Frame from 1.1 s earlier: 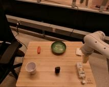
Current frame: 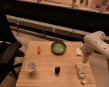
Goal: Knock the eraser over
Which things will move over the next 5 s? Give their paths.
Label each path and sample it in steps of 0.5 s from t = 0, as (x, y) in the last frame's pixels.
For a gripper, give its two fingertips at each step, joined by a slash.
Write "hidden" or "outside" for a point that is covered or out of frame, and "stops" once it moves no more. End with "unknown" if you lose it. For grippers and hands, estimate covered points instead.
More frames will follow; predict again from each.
robot's right gripper: (84, 62)/(81, 50) (84, 62)/(81, 50) (84, 63)/(81, 50) (83, 63)/(80, 51) (83, 63)/(79, 51) (82, 64)/(78, 51) (82, 64)/(78, 51) (81, 64)/(77, 51) (81, 64)/(77, 51) stops

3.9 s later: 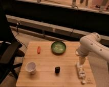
robot's right gripper: (81, 64)/(77, 51) (81, 64)/(77, 51) (80, 64)/(76, 51) (80, 63)/(76, 51) (80, 63)/(75, 51) (77, 62)/(74, 55) (67, 63)/(67, 62) (69, 63)/(68, 62) (66, 63)/(66, 62) (66, 63)/(65, 63) (66, 63)/(65, 63)

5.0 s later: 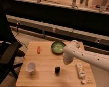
robot's right gripper: (66, 63)/(65, 63) (65, 64)/(65, 63) (65, 64)/(64, 63) (64, 64)/(63, 63) (63, 64)/(63, 63) (63, 64)/(63, 63) (63, 64)/(62, 63) (63, 64)/(62, 63) (62, 64)/(62, 63) (62, 64)/(61, 63) (61, 64)/(60, 63)

